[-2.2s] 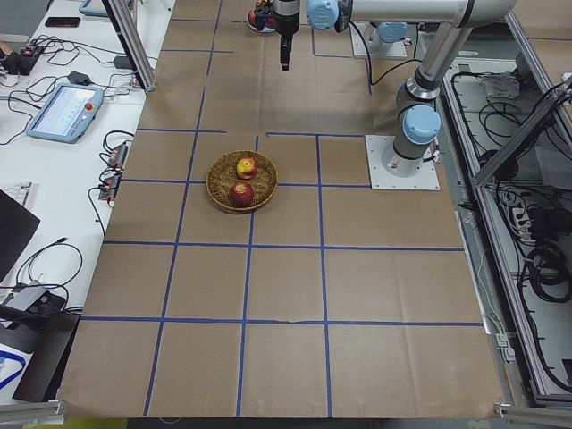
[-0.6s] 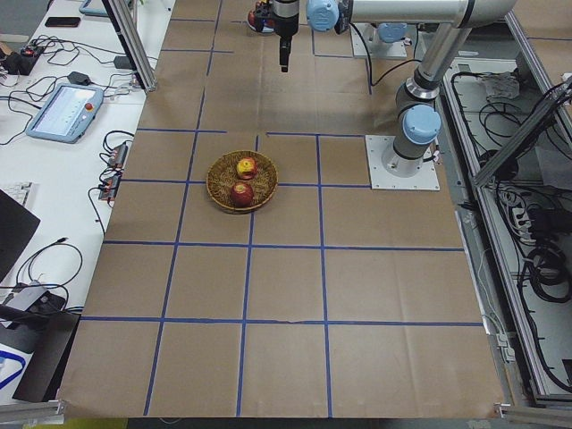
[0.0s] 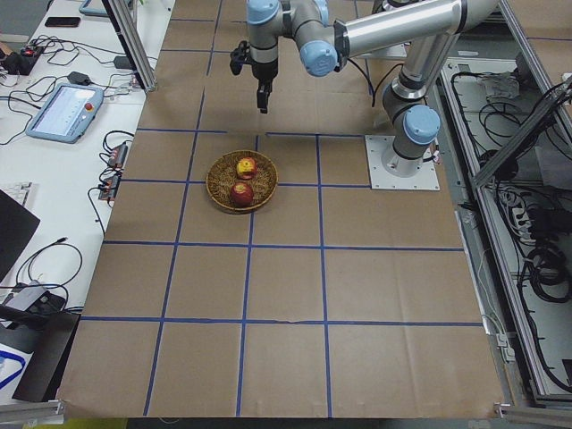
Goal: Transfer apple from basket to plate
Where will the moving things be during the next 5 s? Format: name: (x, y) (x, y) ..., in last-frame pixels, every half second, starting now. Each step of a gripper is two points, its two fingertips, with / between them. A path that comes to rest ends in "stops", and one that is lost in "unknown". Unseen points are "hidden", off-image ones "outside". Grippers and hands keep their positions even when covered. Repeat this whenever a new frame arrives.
yellow-red apple: (247, 168) (247, 168) (247, 168) (246, 168) (247, 158) (249, 130) (257, 106) (268, 84) (264, 80) (260, 82) (259, 83)
robot's left gripper: (267, 109)/(271, 90) (242, 157)/(248, 138) (245, 177)/(249, 157) (250, 178)/(252, 160) (247, 168)/(248, 157) (251, 135)/(251, 125) (264, 100)/(264, 91) (272, 88)/(271, 79) (266, 84)/(266, 75) (263, 85)/(264, 76) (263, 89)/(263, 81)

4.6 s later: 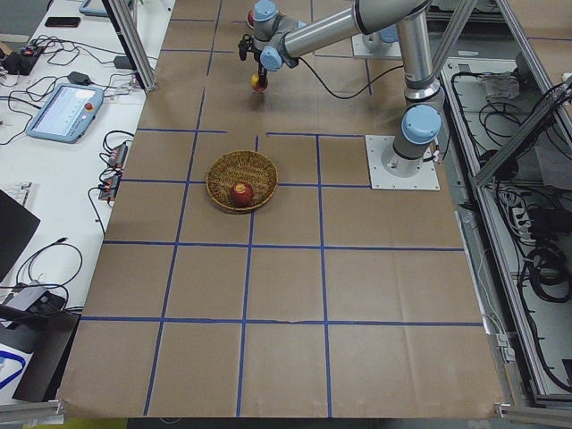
robot's left gripper: (263, 86)/(263, 78) (263, 89)/(263, 81) (261, 84)/(262, 69) (259, 74)/(259, 58) (264, 62)/(264, 45) (280, 55)/(279, 38) (283, 55)/(281, 37) (282, 54)/(280, 36) (282, 55)/(281, 38) stops
robot's right gripper: outside outside outside outside outside outside (267, 13)/(269, 1) (258, 51)/(261, 38) (251, 79)/(254, 65) (254, 91)/(257, 77) (259, 92)/(260, 82)

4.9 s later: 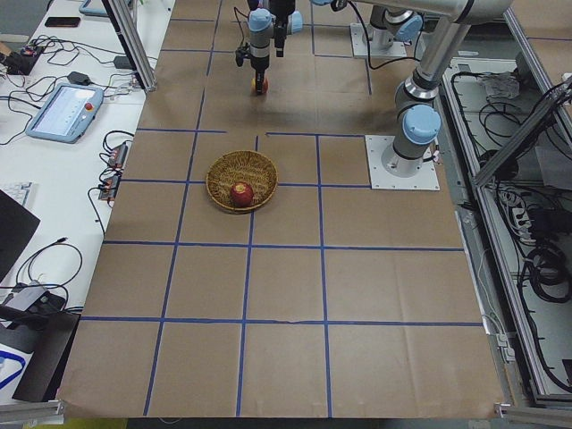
yellow-red apple: (259, 85) (256, 55) (254, 34) hidden hidden (265, 4) stops
robot's right gripper: (259, 93)/(260, 82) (255, 74)/(257, 66) (256, 23)/(257, 17) (264, 1)/outside (264, 3)/outside (265, 6)/(264, 0) (265, 7)/outside outside outside outside outside

